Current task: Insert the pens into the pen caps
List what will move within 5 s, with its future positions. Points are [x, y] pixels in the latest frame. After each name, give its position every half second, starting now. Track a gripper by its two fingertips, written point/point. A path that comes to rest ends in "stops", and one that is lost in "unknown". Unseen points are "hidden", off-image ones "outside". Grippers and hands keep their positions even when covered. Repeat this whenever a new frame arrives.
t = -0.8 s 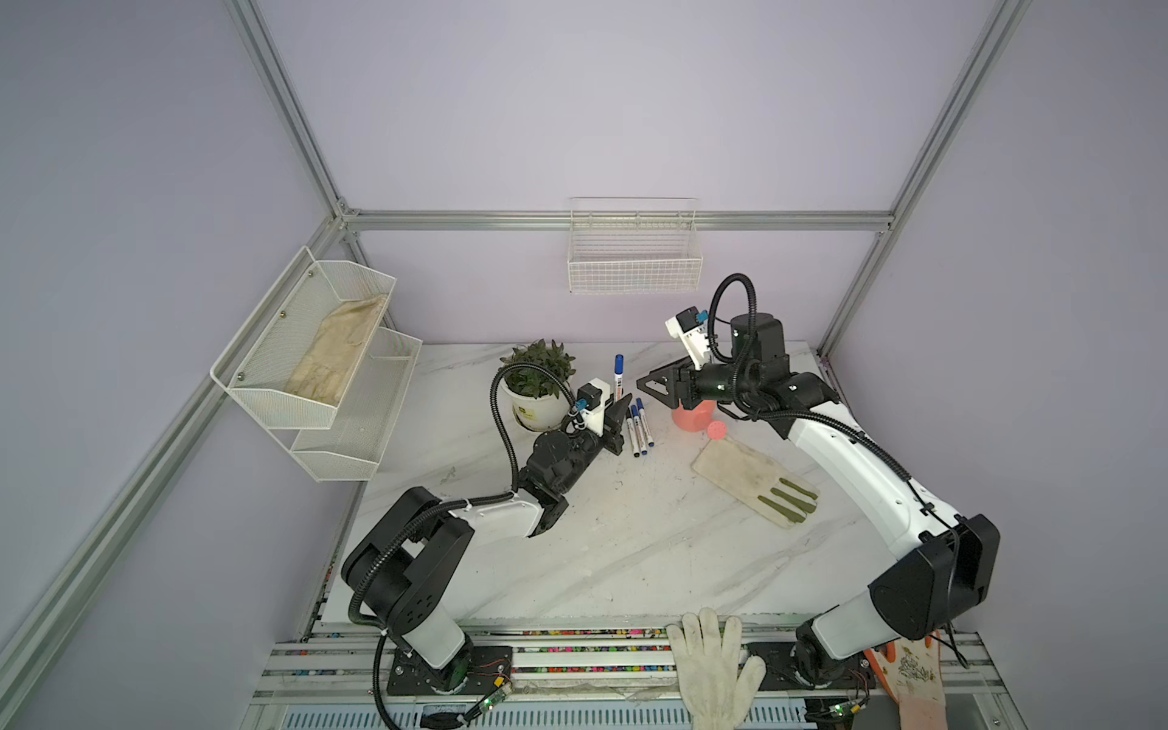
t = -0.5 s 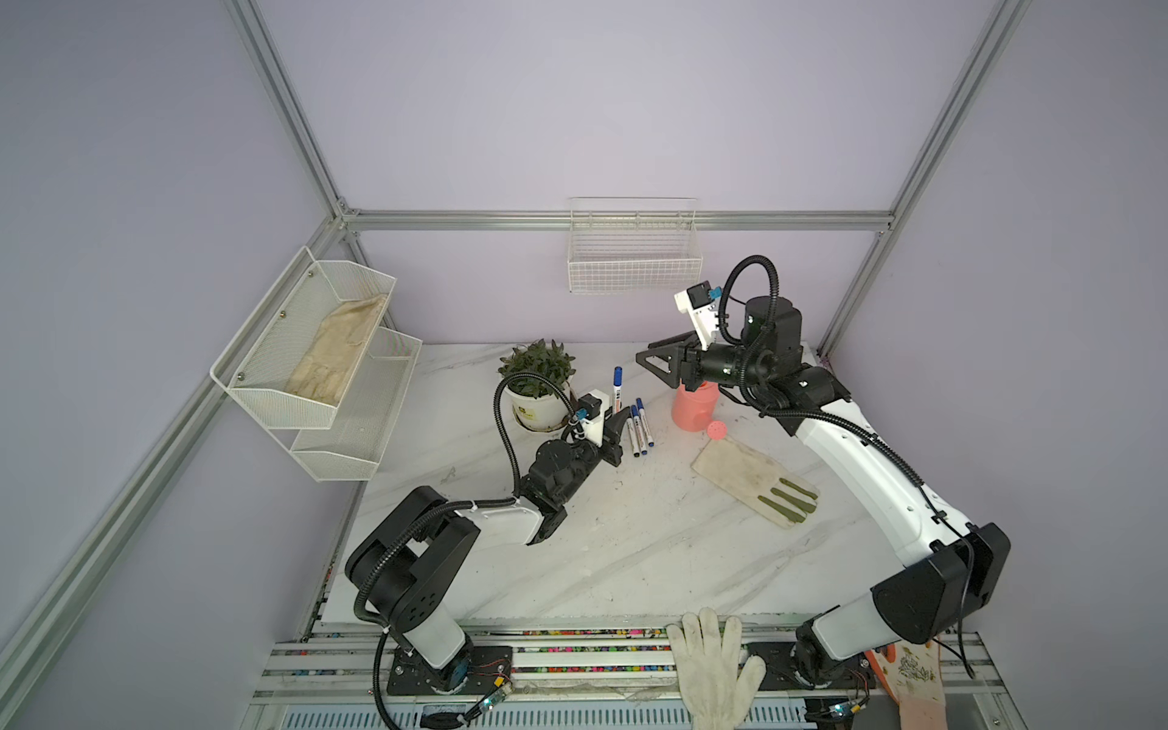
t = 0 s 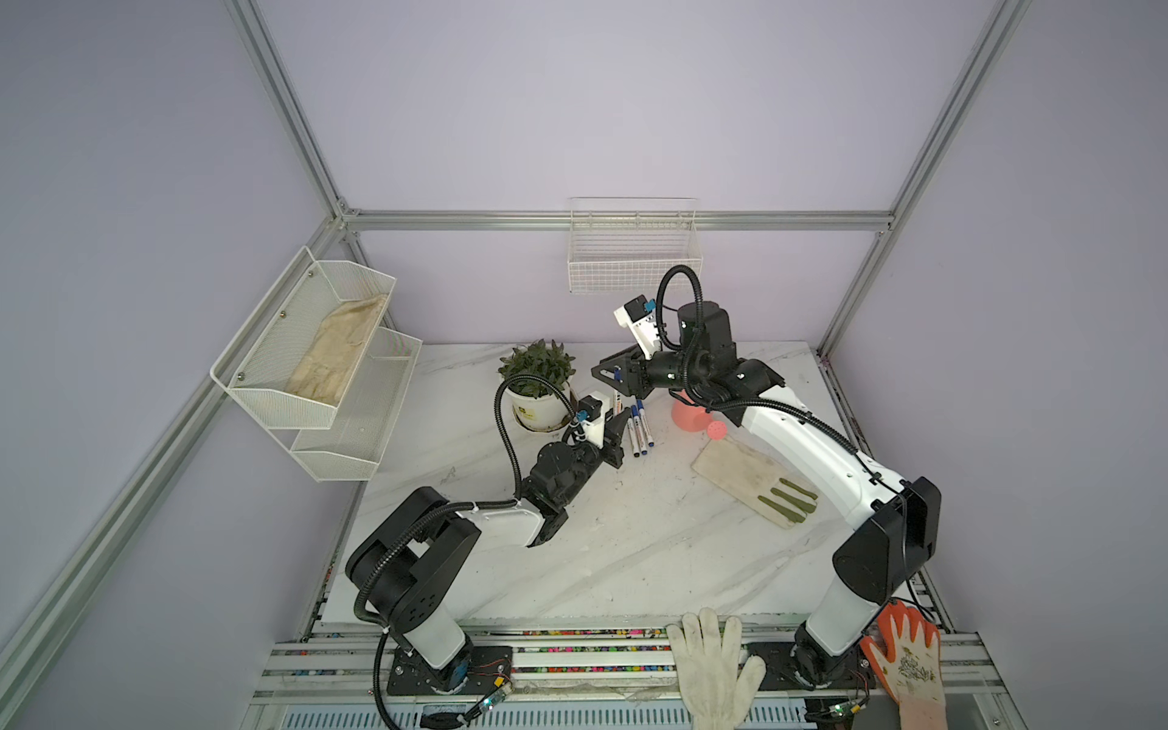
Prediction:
white marker with blue cap: [617, 396] [617, 400] [627, 414] [629, 419] [631, 414] [631, 411] [631, 412] [630, 411] [628, 406] [626, 401] [626, 434]
robot's left gripper: [625, 409]/[630, 411] [623, 414]/[627, 416] [625, 435]/[628, 436] [623, 433]/[626, 435] [629, 420]/[633, 421] [627, 411]/[631, 412] [636, 410]/[640, 412] [633, 409]/[637, 410] [627, 410]/[630, 412] [626, 409]/[629, 411] [623, 447]/[627, 449]
robot's right gripper: [592, 371]/[601, 365] [599, 375]/[602, 373] [621, 393]/[624, 392] [622, 398]/[625, 397] [626, 388]/[630, 387] [611, 396]/[615, 394] [615, 395]/[618, 392] [618, 392]/[622, 390] [616, 393]/[621, 391] [619, 387]/[622, 384] [617, 419]/[620, 418]

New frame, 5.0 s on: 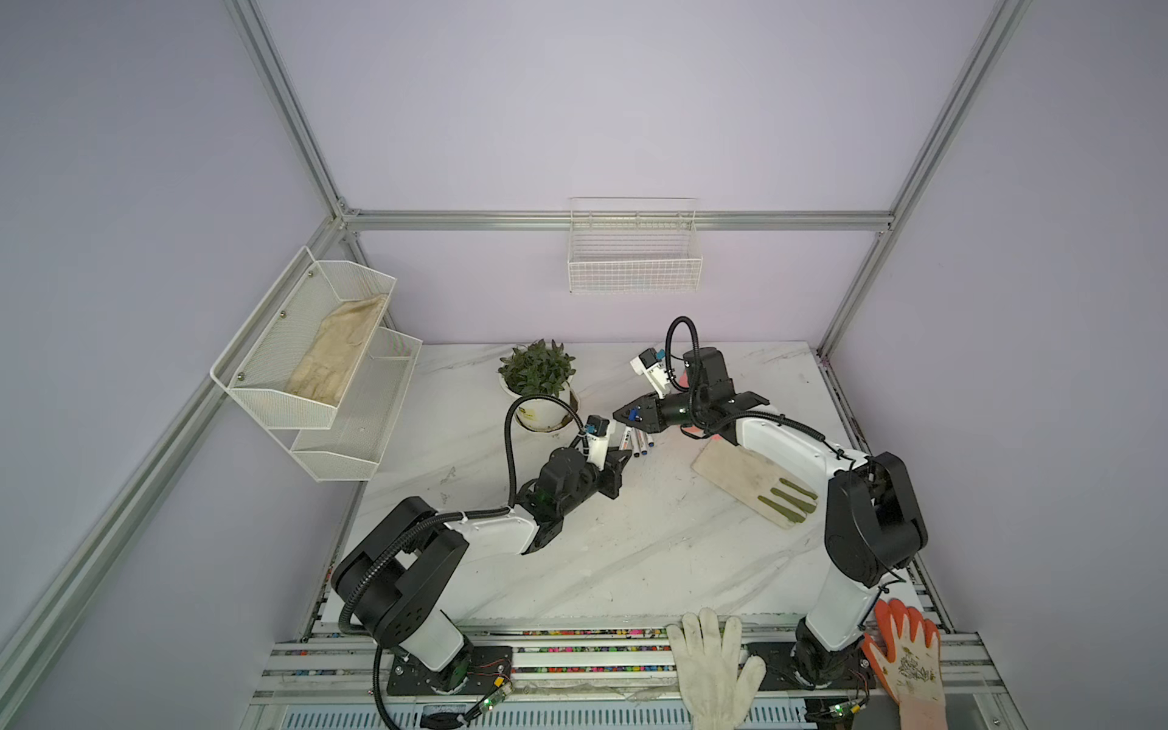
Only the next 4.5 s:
white marker with blue cap: [626, 434] [599, 425] [600, 431] [607, 434] [615, 436] [624, 437] stops
robot's left gripper: [623, 447]/[627, 449] [603, 435]/[606, 435] [602, 451]/[606, 450] [614, 449]/[618, 449] [614, 443]/[624, 442] [602, 421]/[615, 420] [487, 426]/[506, 419] [421, 456]/[447, 445] [440, 458]/[479, 451] unknown
robot's right gripper: [617, 419]/[620, 418] [619, 427]/[632, 429] [651, 391]/[667, 395] [655, 390]/[672, 395] [660, 395]/[676, 400] [695, 374]/[716, 379] [761, 412]/[796, 425] [745, 421]/[788, 428] [741, 419]/[784, 423] unknown

